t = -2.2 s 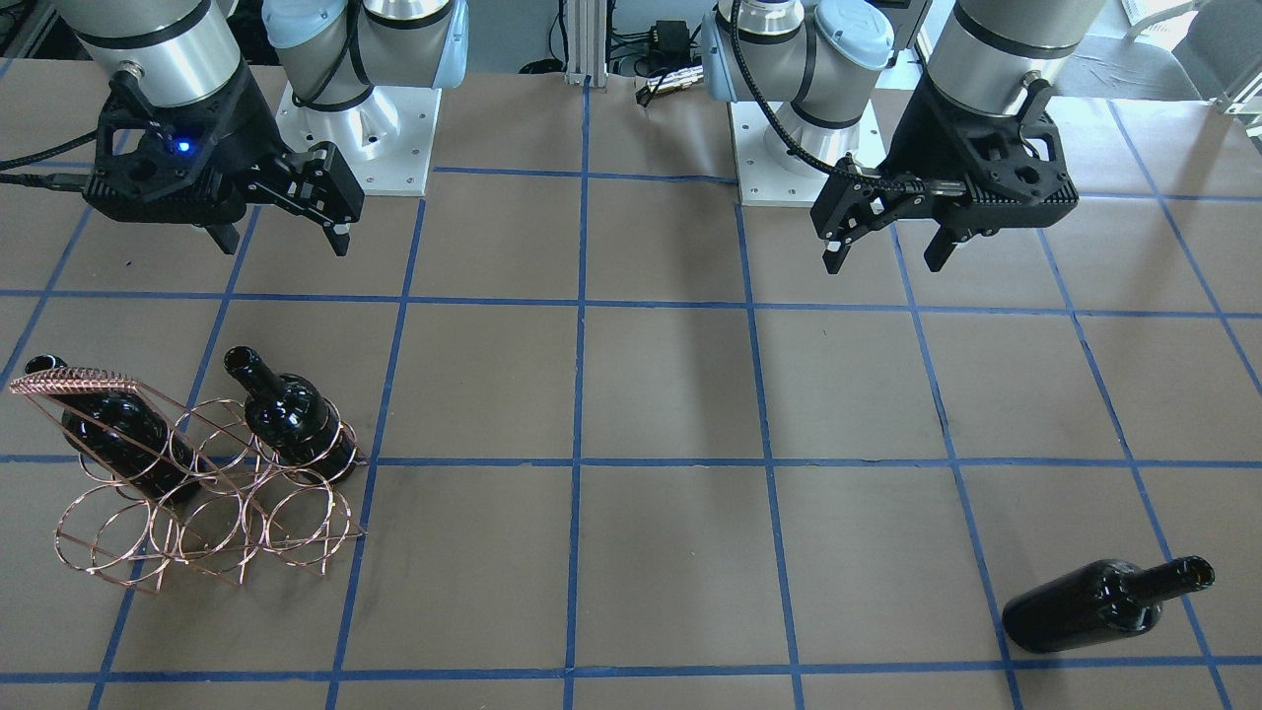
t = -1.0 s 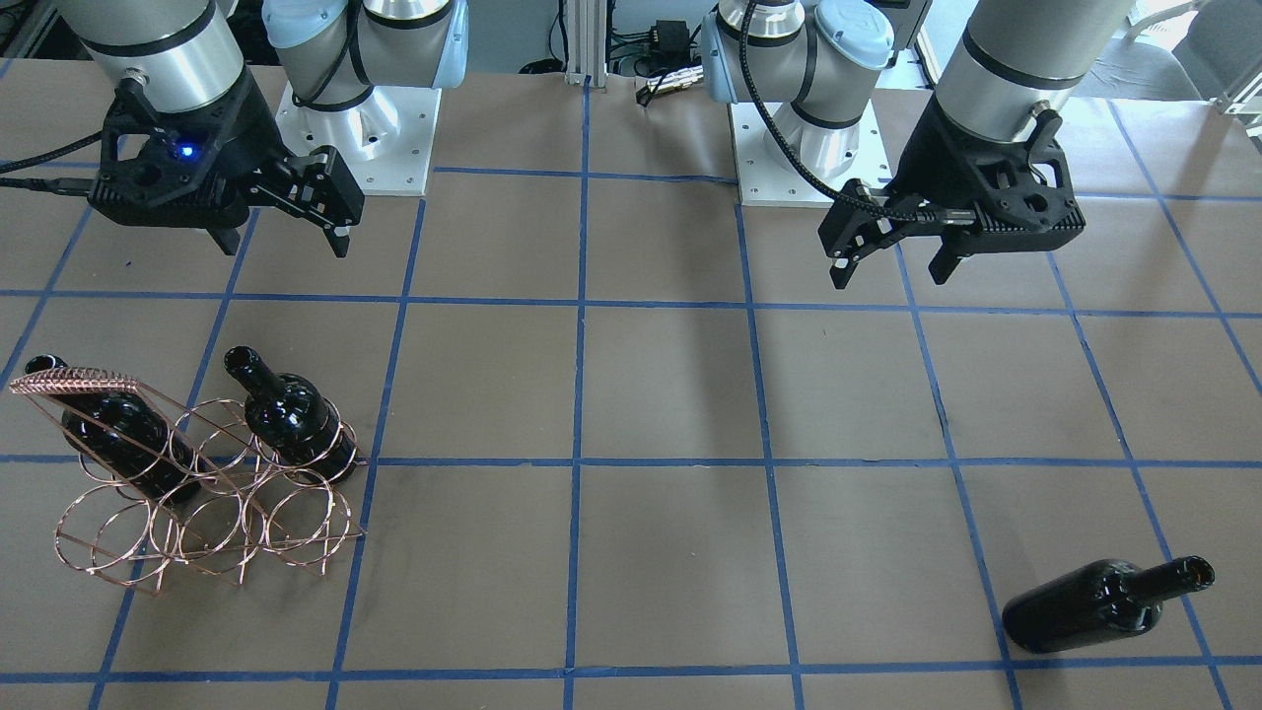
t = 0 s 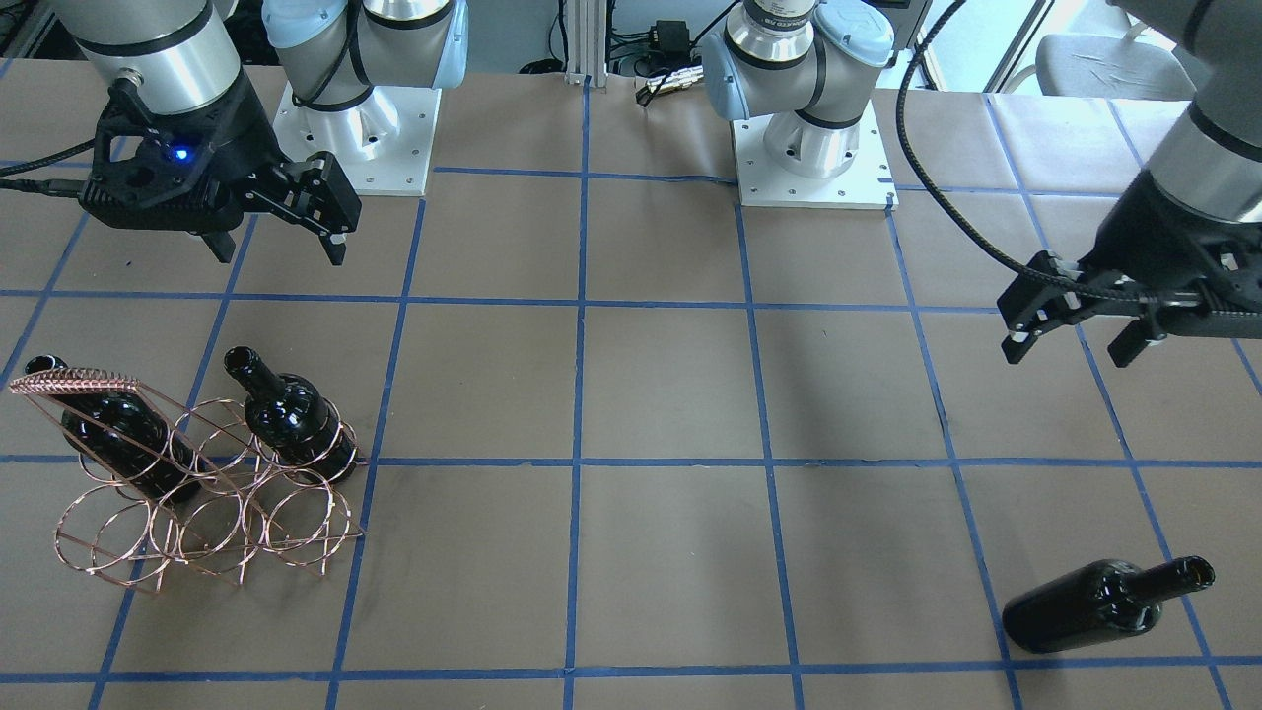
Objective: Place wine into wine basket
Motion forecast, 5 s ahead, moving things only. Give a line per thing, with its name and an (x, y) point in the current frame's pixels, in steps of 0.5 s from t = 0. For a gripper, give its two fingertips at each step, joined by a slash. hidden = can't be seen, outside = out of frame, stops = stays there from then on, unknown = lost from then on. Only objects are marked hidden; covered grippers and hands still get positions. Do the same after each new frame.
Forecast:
dark wine bottle: (1096, 603) (1096, 603) (1096, 603) (1096, 603) (1096, 603) (1096, 603) (1096, 603) (1094, 601) (1056, 578) (985, 537) (835, 468)
robot's left gripper: (1108, 361)/(1010, 359) (1199, 443)/(1096, 438) (1218, 530)/(1119, 524) (1229, 565)/(1131, 558) (1234, 589)/(1141, 583) (1212, 602)/(1133, 597) (1205, 600)/(1133, 595) (1192, 597)/(1137, 594) (1168, 584)/(1136, 582) (1120, 535)/(1087, 535) (892, 447)/(858, 444)

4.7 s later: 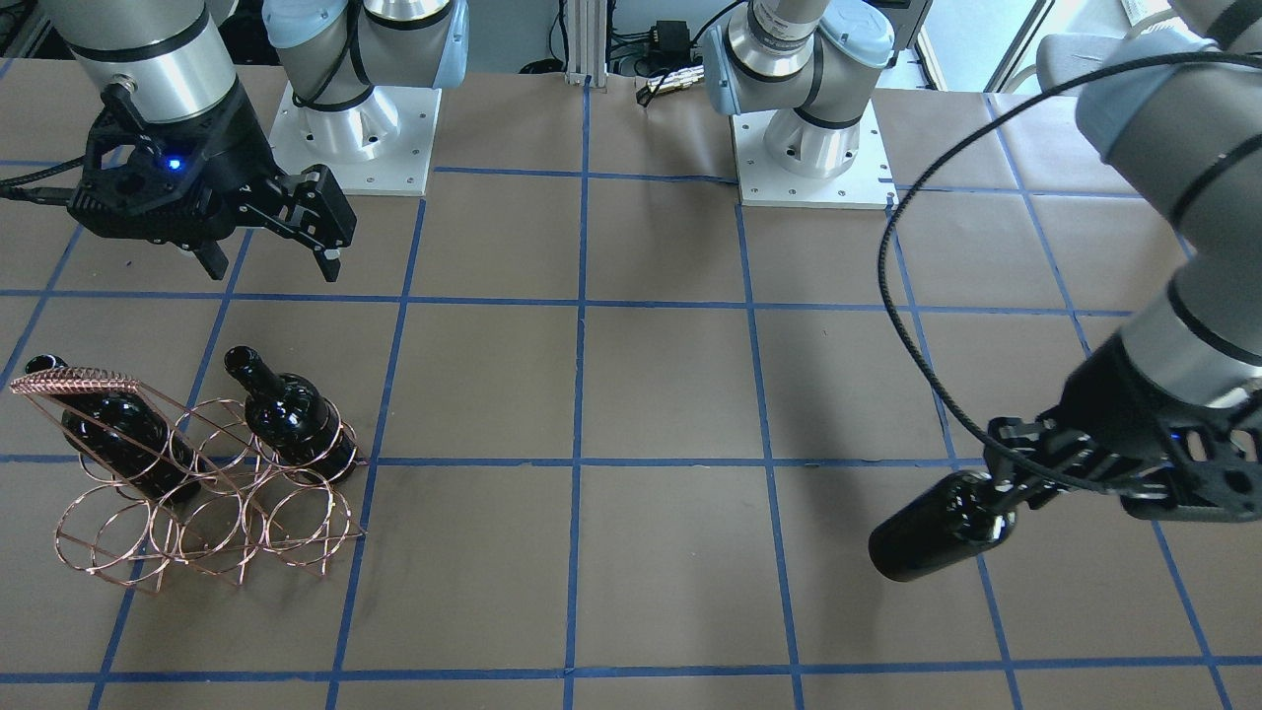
dark wine bottle: (954, 519) (745, 430) (685, 405) (643, 389) (617, 379) stops
robot's left gripper: (1024, 499)/(991, 498) (798, 410)/(764, 407) (633, 358)/(603, 352) (626, 348)/(596, 342) (642, 355)/(613, 350) (641, 358)/(612, 354) (649, 353)/(597, 346) (730, 360)/(639, 360) (905, 374)/(808, 382) (1073, 384)/(980, 393) (1102, 383)/(1013, 393)
robot's right gripper: (331, 278)/(226, 274) (328, 278)/(222, 274) (327, 277)/(222, 273) (327, 277)/(222, 273) (327, 277)/(222, 273) (327, 277)/(222, 273) (328, 277)/(224, 272) (379, 273)/(276, 269) (529, 283)/(434, 279) (658, 319)/(568, 313) (665, 332)/(580, 324)

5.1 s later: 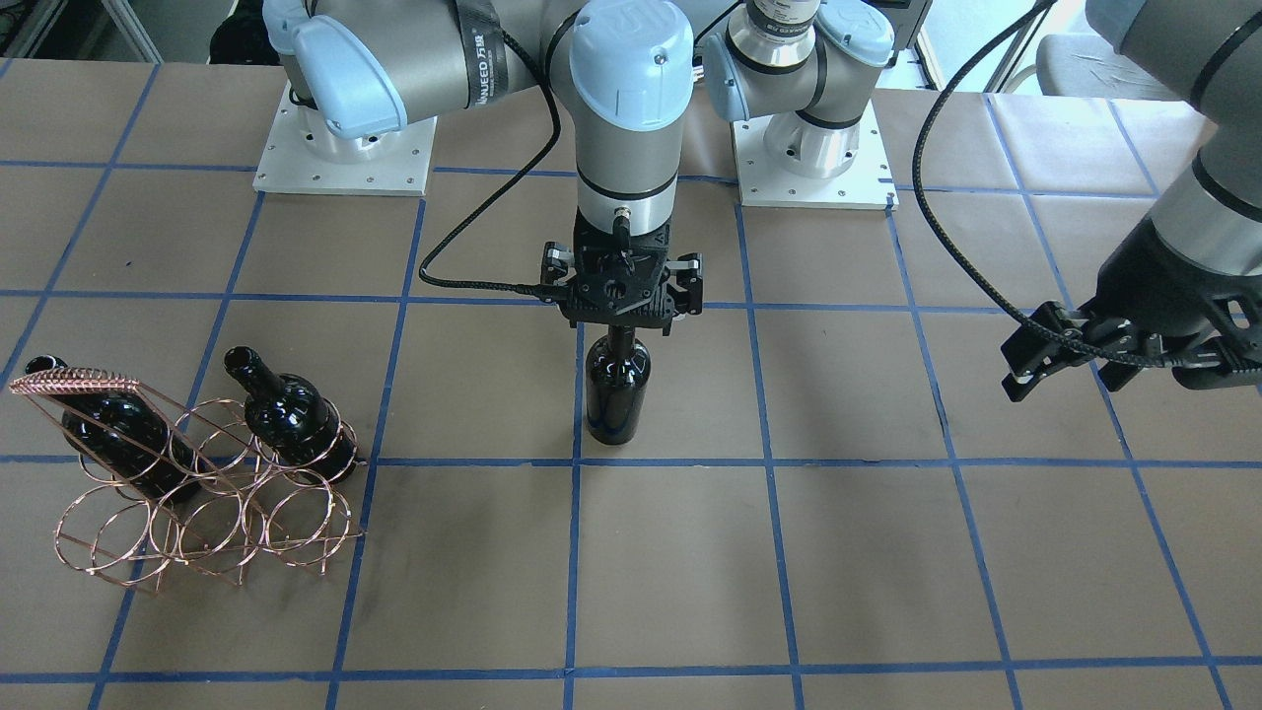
dark wine bottle: (617, 381) (617, 381) (617, 381) (617, 381) (608, 374) (530, 317) (452, 259) (366, 205) (171, 211) (158, 268) (154, 328)
robot's right gripper: (660, 334)/(576, 325) (653, 340)/(573, 333) (656, 352)/(582, 347) (648, 350)/(585, 345) (639, 350)/(596, 347) (629, 344)/(600, 342) (576, 282)/(544, 279) (374, 146)/(337, 145) (149, 133)/(106, 135) (95, 220)/(50, 223) (108, 279)/(63, 286)

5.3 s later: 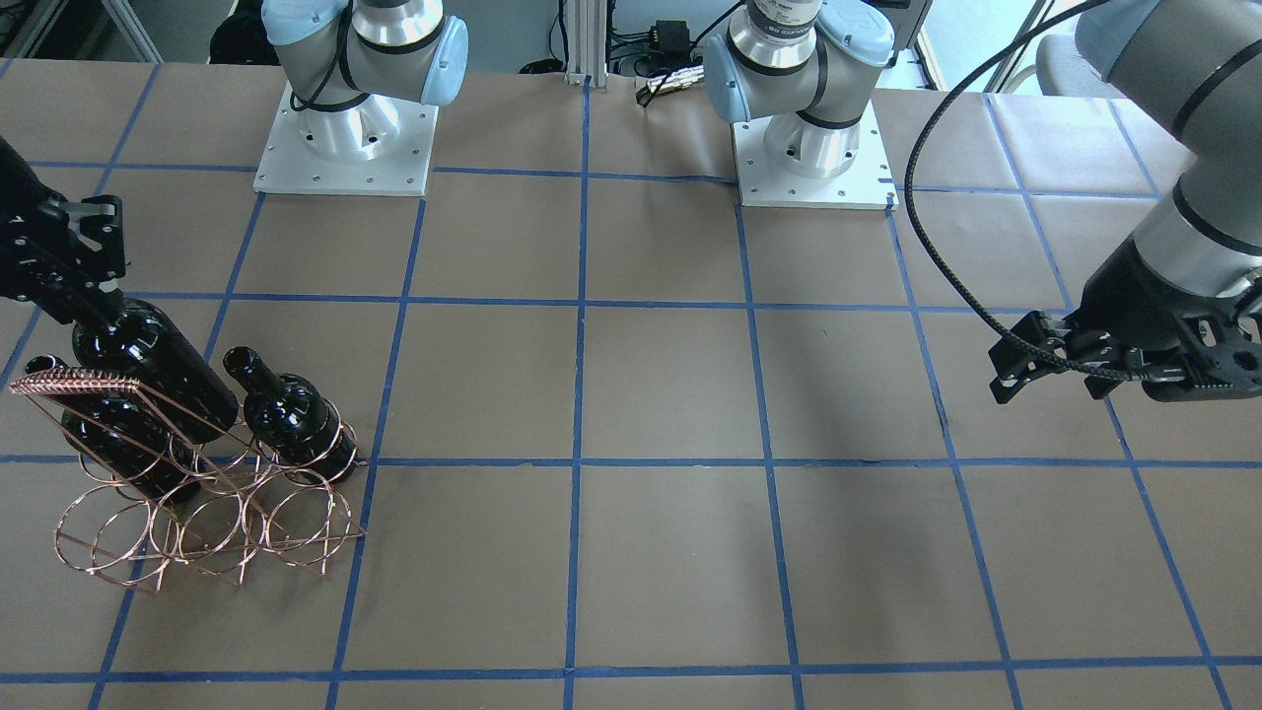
dark wine bottle: (152, 361) (158, 382) (162, 395) (163, 393) (166, 397) (170, 401) (180, 409) (192, 419) (205, 428) stops
robot's left gripper: (1086, 392)/(998, 397) (1085, 392)/(998, 397) (1085, 392)/(998, 397) (1085, 392)/(998, 397) (1087, 390)/(999, 395) (1079, 390)/(992, 394) (1072, 389)/(986, 394) (1062, 381)/(974, 384) (1006, 342)/(910, 340) (920, 307)/(823, 302) (890, 286)/(796, 283)
robot's right gripper: (110, 304)/(66, 311) (118, 336)/(75, 345) (120, 343)/(78, 352) (119, 340)/(77, 349) (123, 343)/(81, 352) (131, 347)/(90, 356) (142, 364)/(103, 373) (151, 377)/(113, 386) (165, 389)/(128, 398) (176, 395)/(140, 404) (180, 398)/(145, 406)

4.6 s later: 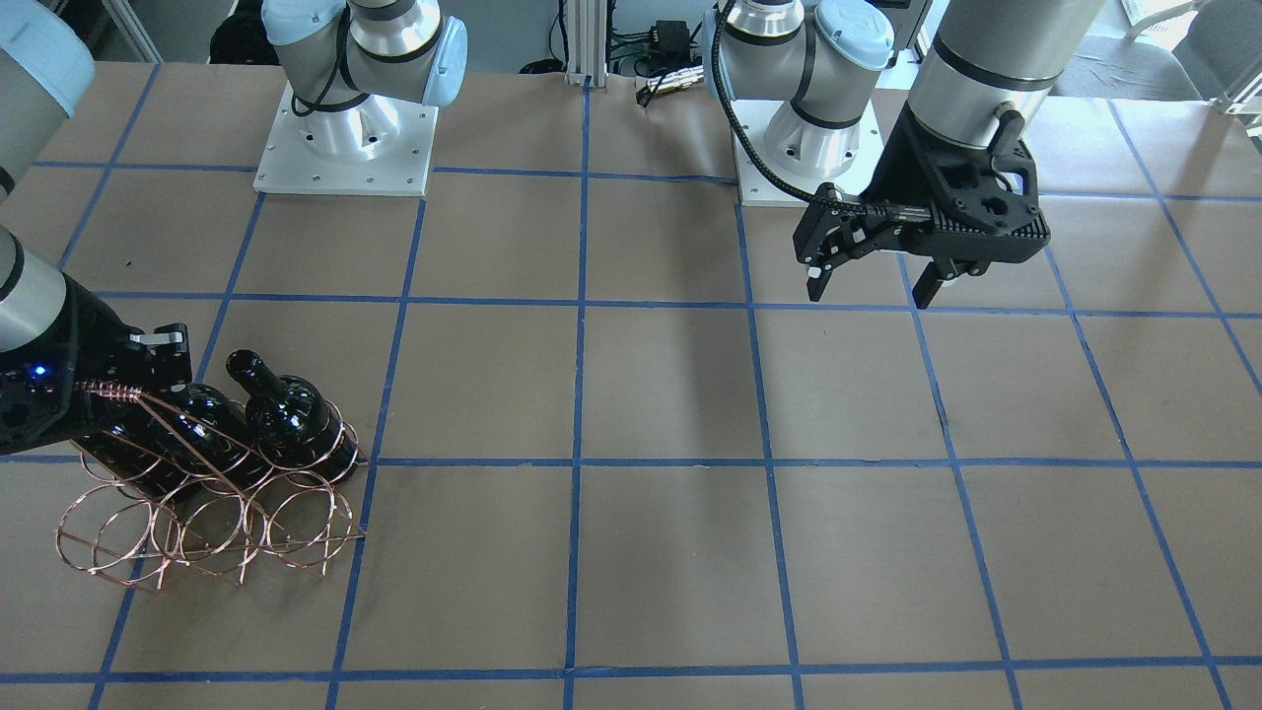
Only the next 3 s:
robot's left gripper: (912, 303)/(816, 297) (887, 284)/(794, 281) (880, 271)/(788, 268) stops
robot's right gripper: (177, 396)/(142, 404) (180, 398)/(145, 406) (183, 400)/(146, 408) (176, 368)/(67, 378) (255, 262)/(143, 257) (330, 230)/(223, 220) (343, 231)/(236, 224)

